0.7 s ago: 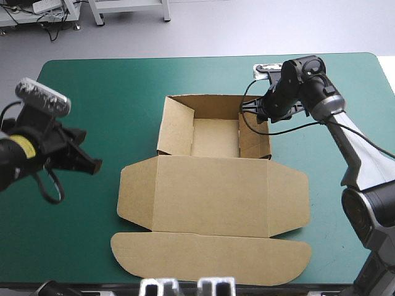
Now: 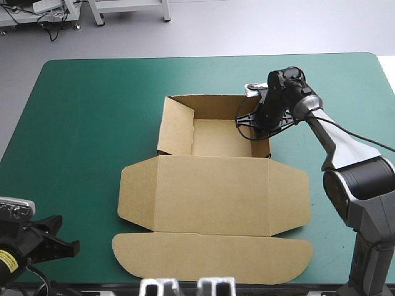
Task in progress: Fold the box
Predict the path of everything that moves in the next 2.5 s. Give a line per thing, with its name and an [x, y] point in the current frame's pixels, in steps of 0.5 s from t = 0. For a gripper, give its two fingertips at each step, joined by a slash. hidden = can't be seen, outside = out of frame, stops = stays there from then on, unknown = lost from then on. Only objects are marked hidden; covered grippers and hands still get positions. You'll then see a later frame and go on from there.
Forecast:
brown cardboard box: [213, 192] [243, 186] [318, 166] [337, 171] [341, 171] [341, 171]
left gripper: [60, 218]/[78, 247] [64, 230]/[85, 254] [62, 229]/[82, 255] [62, 229]/[82, 255] [64, 228]/[84, 258] [75, 230]/[90, 266]
right gripper: [259, 135]/[264, 135] [287, 129]/[292, 128] [381, 115]/[386, 116] outside outside [329, 201]/[358, 190]

